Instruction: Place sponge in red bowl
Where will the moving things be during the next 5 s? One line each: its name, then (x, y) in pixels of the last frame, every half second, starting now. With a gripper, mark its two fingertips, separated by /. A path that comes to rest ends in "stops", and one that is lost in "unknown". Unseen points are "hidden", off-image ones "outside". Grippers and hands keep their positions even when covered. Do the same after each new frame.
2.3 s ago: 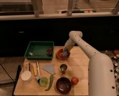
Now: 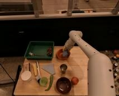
robot gripper: (63, 51)/(67, 53) (63, 51)/(67, 53) (63, 51)/(67, 53) (63, 51)/(67, 52) (63, 51)/(67, 52) (60, 50)/(69, 52) (59, 50)/(70, 52) stops

